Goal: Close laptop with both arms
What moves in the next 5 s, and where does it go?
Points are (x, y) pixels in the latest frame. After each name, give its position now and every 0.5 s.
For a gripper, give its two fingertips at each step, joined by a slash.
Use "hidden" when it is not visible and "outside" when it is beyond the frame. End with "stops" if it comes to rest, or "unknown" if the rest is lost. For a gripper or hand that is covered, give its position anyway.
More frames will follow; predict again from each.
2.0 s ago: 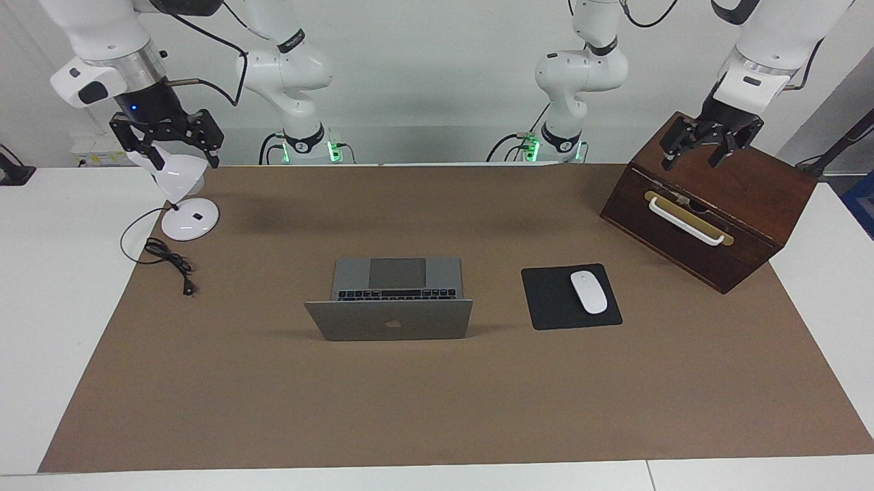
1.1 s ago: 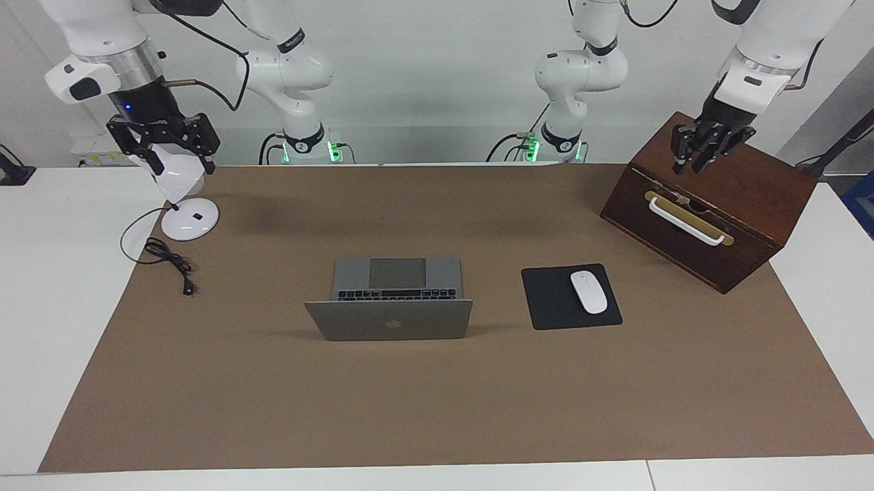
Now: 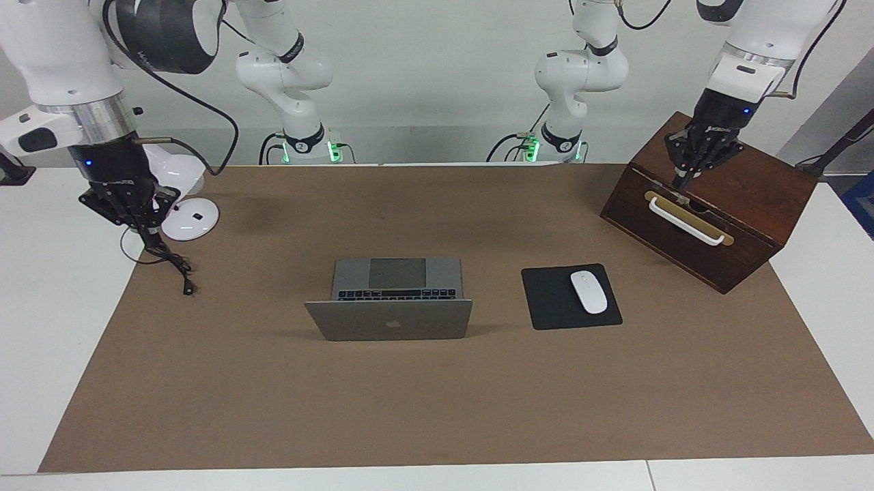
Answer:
robot's left gripper: (681, 186)/(681, 186) (623, 210)/(624, 210) (536, 216)/(536, 216) (476, 236)/(477, 236) (456, 260)/(457, 260) (448, 272)/(449, 272) stops
robot's right gripper: (153, 245)/(154, 245) (145, 284)/(146, 284) (188, 344)/(189, 344) (294, 363)/(294, 363) (366, 345)/(367, 345) (387, 334)/(387, 334) (383, 328)/(383, 328) (383, 317)/(383, 317) (386, 291)/(386, 291) (390, 274)/(391, 274) (390, 269)/(391, 269)

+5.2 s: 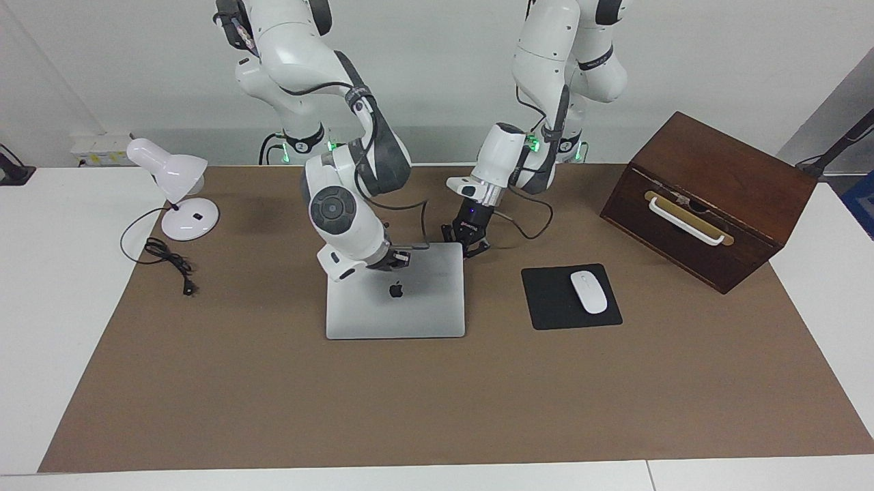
robot's left gripper: (453, 269)/(453, 269) (453, 269)/(453, 269) (453, 269)/(453, 269) (453, 269)/(453, 269) (453, 269)/(453, 269) (456, 268)/(456, 268) (472, 250)/(472, 250) (510, 214)/(511, 214) (565, 185)/(565, 185) (626, 172)/(638, 174) (647, 162)/(688, 165)
robot's right gripper: (390, 268)/(390, 268) (386, 263)/(387, 263) (385, 264)/(385, 264) (383, 260)/(383, 260) (347, 258)/(348, 258) (210, 260)/(241, 260) (126, 226)/(185, 227) (135, 191)/(190, 193) (150, 192)/(202, 193) (151, 191)/(203, 193) (152, 182)/(205, 184)

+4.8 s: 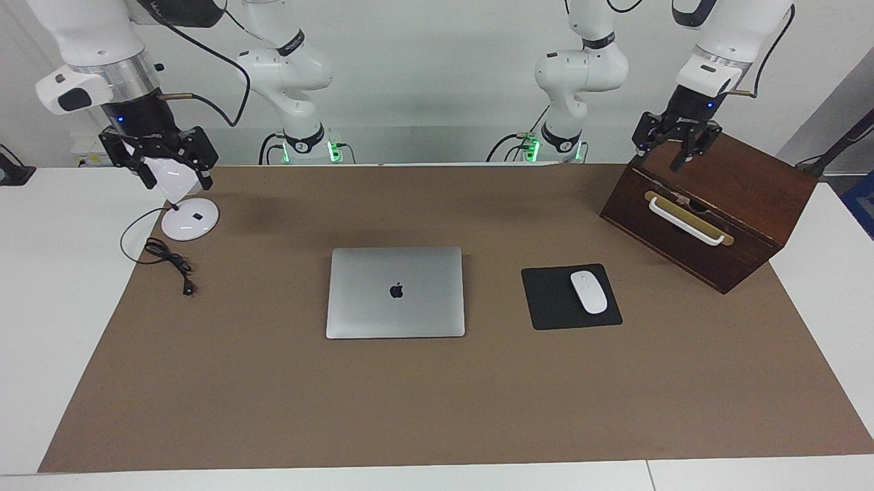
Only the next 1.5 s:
robot's left gripper: (641, 166)/(673, 169) (664, 164)/(706, 166) (677, 184)/(720, 184) (665, 188)/(706, 188)
robot's right gripper: (155, 186)/(207, 187) (148, 182)/(203, 183) (154, 181)/(208, 181) (168, 174)/(220, 175)

